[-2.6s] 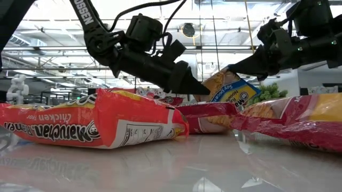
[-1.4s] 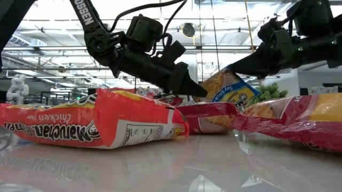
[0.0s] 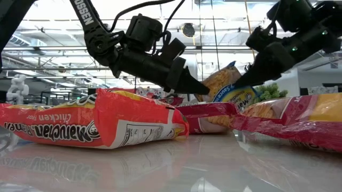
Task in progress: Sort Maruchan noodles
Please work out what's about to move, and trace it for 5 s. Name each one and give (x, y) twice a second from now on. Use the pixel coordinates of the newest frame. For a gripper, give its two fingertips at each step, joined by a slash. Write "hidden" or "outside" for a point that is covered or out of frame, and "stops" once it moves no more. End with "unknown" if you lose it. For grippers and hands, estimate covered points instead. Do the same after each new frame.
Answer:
blue soy sauce ramen packet: (227, 92) (228, 87) (226, 82) (214, 71) (194, 51) (178, 55) (172, 80) (172, 81) (172, 95) (170, 100) (173, 99)
robot's left gripper: (205, 90)/(207, 89) (207, 88)/(209, 87) (206, 86)/(210, 83) (171, 65)/(178, 64) (147, 61)/(152, 59) (139, 75)/(143, 77) (143, 72)/(146, 72) (147, 67)/(151, 66) (149, 64)/(153, 62) stops
robot's right gripper: (235, 83)/(233, 85) (228, 94)/(226, 93) (226, 88)/(225, 87) (209, 66)/(208, 67) (192, 38)/(194, 40) (170, 60)/(173, 62) (170, 82)/(173, 84) (170, 84)/(173, 85) (169, 91)/(173, 93) (173, 94)/(178, 95) (178, 91)/(183, 91)

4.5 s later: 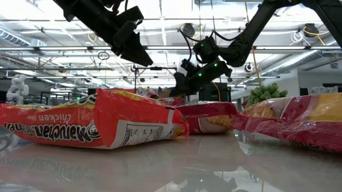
robot's left gripper: (148, 65)/(152, 64) (148, 65)/(152, 64) (148, 65)/(152, 64) (149, 64)/(153, 63) (145, 69)/(147, 69) (144, 70)/(145, 71) (144, 66)/(145, 68) (144, 67)/(145, 67) (142, 69)/(140, 69) (138, 73)/(136, 73) (135, 75)/(132, 75)
robot's right gripper: (173, 94)/(178, 95) (178, 91)/(183, 91) (182, 89)/(187, 88) (182, 93)/(184, 93) (180, 67)/(182, 67) (180, 62)/(181, 62) (177, 54)/(177, 55) (179, 56)/(179, 57) (178, 88)/(179, 87) (171, 88)/(172, 88) (172, 102)/(173, 101)

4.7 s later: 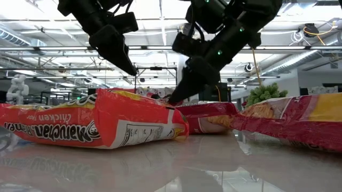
maroon ramen packet with white label: (159, 107) (159, 108) (154, 95) (164, 80) (162, 71) (160, 69) (159, 68) (148, 63) (87, 36) (19, 8) hidden
robot's left gripper: (136, 74)/(133, 74) (134, 75)/(131, 76) (133, 77)/(130, 77) (134, 75)/(131, 74) (139, 66)/(139, 65) (152, 66)/(154, 66) (159, 64)/(161, 64) (150, 64)/(151, 63) (103, 37)/(96, 33) outside outside
robot's right gripper: (172, 100)/(173, 99) (173, 102)/(173, 101) (169, 75)/(169, 75) (171, 52)/(171, 52) (168, 40)/(168, 40) (164, 32)/(164, 32) (164, 32)/(164, 32) (166, 22)/(166, 22) outside outside outside

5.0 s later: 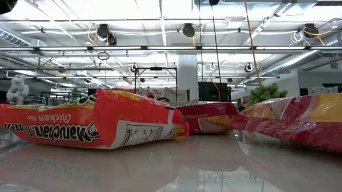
robot's left gripper: outside outside outside outside outside outside outside outside (18, 11)/(12, 8) (66, 33)/(64, 32) (78, 54)/(76, 53)
robot's right gripper: outside outside outside outside outside outside outside outside outside/(167, 0) (164, 8)/(165, 12) (165, 19)/(166, 23)

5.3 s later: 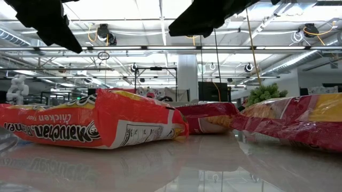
robot's left gripper: (82, 52)/(81, 51) (80, 59)/(80, 58) (59, 78)/(60, 78) (54, 83)/(58, 83) (83, 72)/(86, 68) (85, 71)/(87, 67) (88, 69)/(91, 65) (89, 69)/(92, 65) (93, 68)/(97, 64) (99, 64)/(102, 60) (119, 66)/(121, 64)
robot's right gripper: (172, 28)/(172, 33) (180, 36)/(179, 40) (180, 37)/(179, 40) (179, 38)/(177, 40) (179, 48)/(178, 49) (182, 66)/(182, 66) (179, 91)/(179, 90) (181, 119)/(179, 117) (181, 118)/(178, 117) (175, 122)/(175, 121) (174, 84)/(174, 84)

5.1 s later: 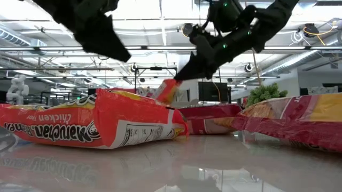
orange chicken ramen packet: (162, 100) (175, 102) (186, 104) (186, 105) (186, 106) (188, 109) (187, 110) (187, 109) (187, 108) (183, 91) (176, 68)
robot's left gripper: (129, 60)/(131, 57) (151, 52)/(155, 50) (171, 70)/(182, 73) (183, 88)/(198, 100) (176, 88)/(192, 101) (175, 89)/(187, 98) (175, 99)/(183, 111) (171, 98)/(179, 110) (175, 102)/(178, 108) (176, 91)/(180, 98) (149, 49)/(154, 51)
robot's right gripper: (176, 79)/(176, 79) (201, 86)/(201, 86) (201, 86)/(201, 86) (201, 86)/(201, 86) (203, 88)/(203, 88) (206, 90)/(206, 90) (206, 90)/(206, 90) (204, 89)/(204, 89) (205, 88)/(205, 88) (200, 69)/(201, 72) (210, 24)/(210, 28)

